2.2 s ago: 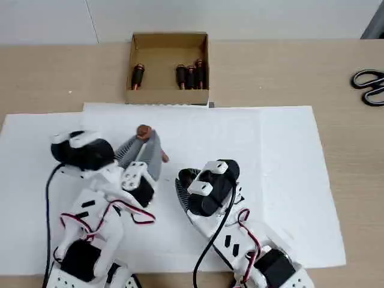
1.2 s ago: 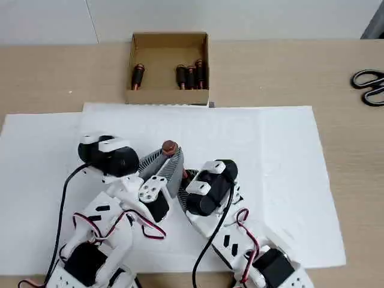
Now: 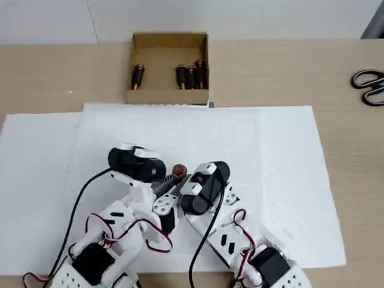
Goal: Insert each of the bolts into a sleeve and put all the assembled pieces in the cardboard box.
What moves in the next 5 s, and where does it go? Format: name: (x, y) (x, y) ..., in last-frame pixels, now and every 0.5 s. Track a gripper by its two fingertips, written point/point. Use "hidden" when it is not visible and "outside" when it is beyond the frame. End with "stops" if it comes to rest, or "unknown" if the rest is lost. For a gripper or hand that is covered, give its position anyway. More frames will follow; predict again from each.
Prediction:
copper-coloured bolt: (183, 181) (185, 182) (187, 184) (188, 179) (217, 152) (212, 130) hidden hidden hidden (157, 56) (157, 56)
black sleeve: (186, 185) (186, 185) (187, 186) (188, 181) (217, 155) (212, 133) hidden hidden hidden (151, 62) (151, 62)
left gripper: (175, 175)/(190, 175) (178, 175)/(199, 191) (176, 179)/(199, 200) (145, 163)/(164, 167) (116, 170)/(124, 172) (118, 172)/(125, 174) stops
right gripper: (176, 184)/(190, 175) (177, 183)/(191, 174) (177, 182)/(191, 173) (179, 175)/(194, 166) (208, 145)/(224, 139) (198, 113)/(213, 108) (174, 67)/(189, 62) (162, 56)/(176, 50) (161, 55)/(181, 46) (161, 53)/(186, 42) (165, 59)/(190, 49)

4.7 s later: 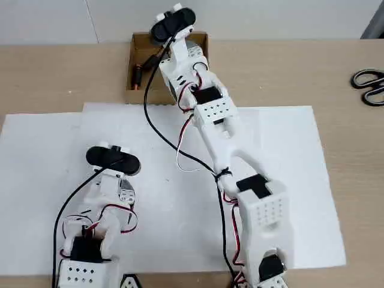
left gripper: (119, 174)/(126, 176) (119, 174)/(126, 176) (119, 174)/(125, 176) (113, 174)/(120, 176) (102, 175)/(109, 177) (91, 175)/(98, 177) stops
right gripper: (161, 53)/(188, 41) (169, 64)/(192, 56) (192, 81)/(208, 77) (232, 111)/(246, 109) (238, 138)/(249, 138) (244, 166)/(251, 167) (240, 174)/(248, 175) (237, 182)/(244, 183) stops

